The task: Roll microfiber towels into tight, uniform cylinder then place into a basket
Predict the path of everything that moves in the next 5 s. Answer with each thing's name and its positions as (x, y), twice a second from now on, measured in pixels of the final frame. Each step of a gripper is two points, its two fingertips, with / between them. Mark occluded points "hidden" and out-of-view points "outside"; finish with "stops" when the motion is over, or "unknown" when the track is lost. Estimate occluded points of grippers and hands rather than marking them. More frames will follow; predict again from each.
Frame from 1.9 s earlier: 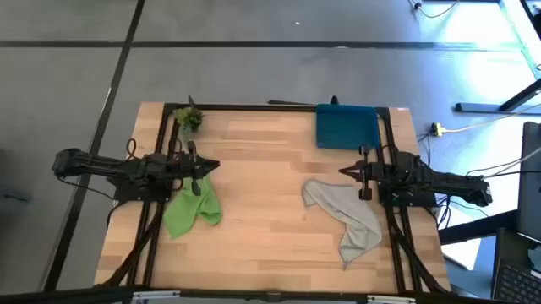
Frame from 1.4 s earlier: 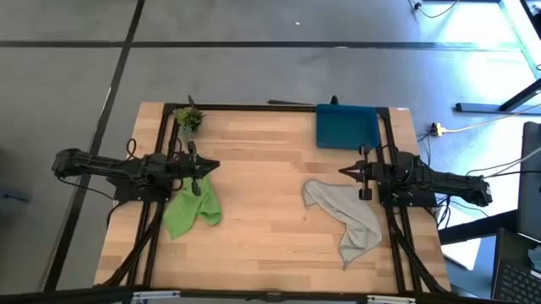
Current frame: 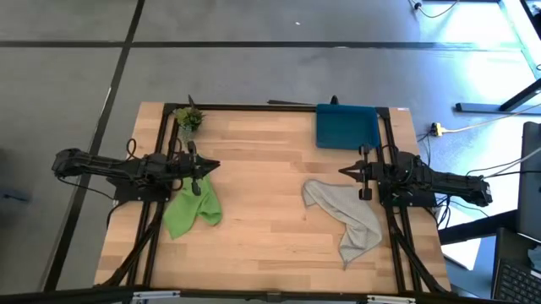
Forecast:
robot's left gripper: (221, 164)/(221, 165) (219, 160)/(219, 162) (215, 152)/(215, 152) (240, 156)/(240, 156) (264, 186)/(264, 186) (289, 191)/(289, 195) (304, 200)/(303, 204) (309, 204)/(309, 206) stops
robot's right gripper: (339, 171)/(339, 171) (339, 171)/(339, 171) (339, 171)/(339, 171) (339, 171)/(339, 171) (350, 166)/(350, 166) stops

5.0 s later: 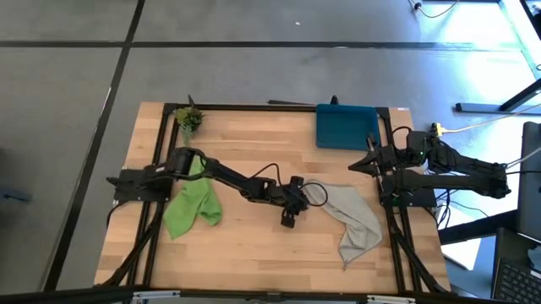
gray microfiber towel: (347, 215) (343, 214) (338, 213) (333, 213) (321, 209) (323, 209) (314, 199) (307, 195) (302, 194) (301, 192) (300, 188)
robot's left gripper: (308, 203)/(308, 208) (305, 201)/(304, 205) (298, 202)/(298, 202) (282, 189)/(282, 189) (265, 195)/(265, 195) (278, 179)/(278, 179) (296, 154)/(296, 154) (301, 153)/(301, 153) (298, 154)/(298, 154) (295, 147)/(295, 147) (294, 140)/(294, 140)
robot's right gripper: (348, 169)/(348, 169) (348, 169)/(348, 169) (348, 169)/(348, 169) (337, 174)/(337, 173) (327, 181)/(327, 181) (326, 188)/(324, 183) (319, 196)/(317, 191) (305, 191)/(303, 186) (300, 181)/(299, 176) (308, 188)/(307, 183) (304, 200)/(303, 195)

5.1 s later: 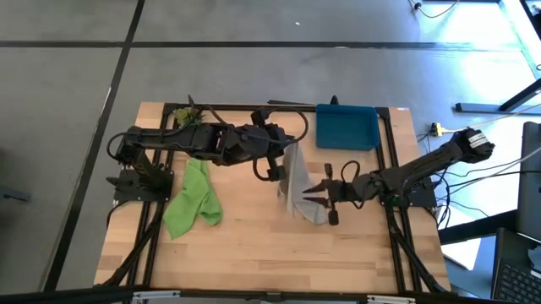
gray microfiber towel: (299, 187) (298, 185) (298, 183) (297, 182) (297, 182) (296, 181) (296, 180) (295, 182) (291, 176) (290, 158) (286, 129)
robot's left gripper: (294, 140)/(294, 140) (295, 139)/(295, 139) (295, 140)/(295, 140) (295, 140)/(295, 140) (295, 140)/(295, 140) (295, 140)/(295, 140) (295, 140)/(295, 140) (288, 138)/(288, 138) (262, 139)/(262, 139) (251, 114)/(251, 114) (237, 85)/(237, 85)
robot's right gripper: (303, 198)/(303, 192) (302, 214)/(301, 210) (300, 225)/(298, 220) (296, 217)/(296, 209) (294, 216)/(295, 208) (292, 214)/(293, 206) (292, 209)/(292, 208) (302, 202)/(302, 202) (328, 169)/(328, 169) (333, 140)/(333, 140) (333, 111)/(333, 111)

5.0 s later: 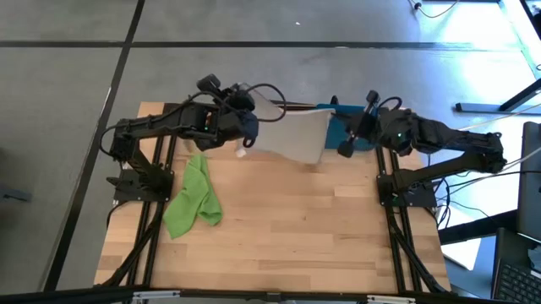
gray microfiber towel: (286, 129) (287, 131) (287, 157) (289, 182) (293, 195) (291, 183) (286, 159) (284, 130) (286, 150) (288, 175) (287, 183)
robot's left gripper: (237, 85)/(237, 85) (245, 97)/(245, 97) (257, 145)/(257, 145) (255, 175)/(255, 175) (258, 201)/(258, 201) (260, 163)/(260, 163) (252, 113)/(252, 113) (252, 96)/(252, 96) (260, 144)/(260, 144) (255, 180)/(255, 180) (253, 171)/(253, 171)
robot's right gripper: (333, 111)/(333, 111) (330, 115)/(330, 115) (331, 143)/(331, 143) (333, 168)/(333, 168) (336, 192)/(336, 192) (325, 163)/(325, 163) (320, 123)/(320, 123) (322, 107)/(322, 107) (322, 146)/(322, 146) (329, 173)/(329, 173) (331, 171)/(331, 171)

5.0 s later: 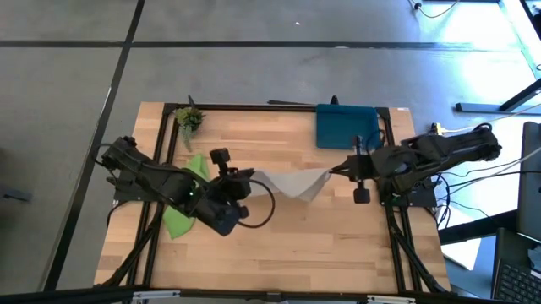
gray microfiber towel: (287, 183) (294, 187) (290, 203) (286, 193) (284, 191) (283, 196) stops
robot's left gripper: (253, 171)/(253, 171) (251, 174)/(251, 174) (243, 165)/(243, 165) (240, 155)/(240, 155) (238, 153)/(238, 153) (239, 166)/(239, 166) (239, 186)/(239, 186) (238, 195)/(238, 195) (239, 196)/(239, 196) (239, 195)/(241, 199) (247, 186)/(247, 190)
robot's right gripper: (331, 171)/(331, 171) (344, 170)/(344, 170) (344, 170)/(344, 169) (337, 165)/(337, 165) (333, 164)/(333, 164) (330, 178)/(330, 178) (328, 192)/(328, 192) (328, 197)/(328, 197) (330, 202)/(329, 198) (327, 205)/(326, 195) (326, 205)/(324, 195)

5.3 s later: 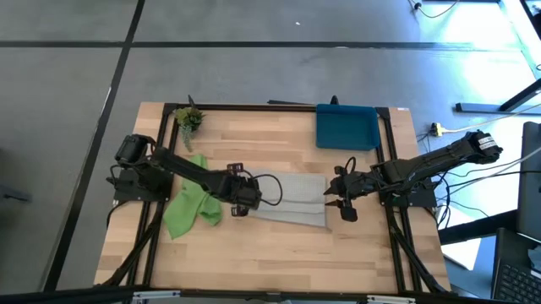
gray microfiber towel: (282, 198) (282, 198) (282, 198) (282, 198) (282, 198) (281, 199) (279, 200) (277, 202) (274, 204) stops
robot's left gripper: (245, 186)/(245, 190) (239, 190)/(240, 193) (241, 199)/(241, 203) (242, 214)/(242, 217) (247, 208)/(246, 212) (250, 191)/(250, 194) (247, 196)/(247, 200) (245, 214)/(245, 218) (243, 199)/(244, 203) (232, 199)/(233, 203) (241, 221)/(242, 225)
robot's right gripper: (325, 205)/(324, 195) (325, 205)/(324, 195) (325, 205)/(324, 195) (325, 205)/(324, 195) (325, 205)/(324, 195) (318, 211)/(317, 202) (317, 207)/(317, 198) (315, 197)/(316, 188) (309, 199)/(309, 189) (316, 208)/(315, 198) (313, 193)/(313, 184)

